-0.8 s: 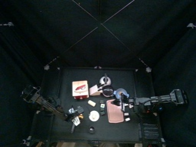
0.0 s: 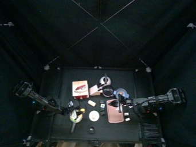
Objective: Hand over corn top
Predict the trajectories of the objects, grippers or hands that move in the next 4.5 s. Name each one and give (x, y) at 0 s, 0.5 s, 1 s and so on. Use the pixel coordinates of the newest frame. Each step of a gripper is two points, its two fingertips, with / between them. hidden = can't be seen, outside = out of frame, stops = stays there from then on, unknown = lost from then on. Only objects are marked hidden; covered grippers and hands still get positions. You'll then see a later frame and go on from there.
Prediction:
yellow toy corn top: (82, 110) (88, 110) (94, 110) (97, 109) (98, 109) (98, 109) (98, 108) (99, 108) (99, 108) (100, 108)
left gripper: (82, 112)/(82, 108) (87, 112)/(88, 108) (93, 112)/(94, 108) (97, 111)/(98, 107) (97, 111)/(98, 107) (97, 111)/(98, 107) (97, 111)/(98, 107) (97, 111)/(98, 106) (96, 111)/(97, 105) (95, 111)/(96, 106)
right gripper: (108, 104)/(108, 105) (105, 105)/(105, 108) (102, 106)/(102, 111) (99, 106)/(99, 113) (97, 106)/(98, 112) (98, 106)/(98, 111) (99, 106)/(99, 111) (100, 106)/(100, 110) (100, 106)/(100, 110) (101, 106)/(101, 110)

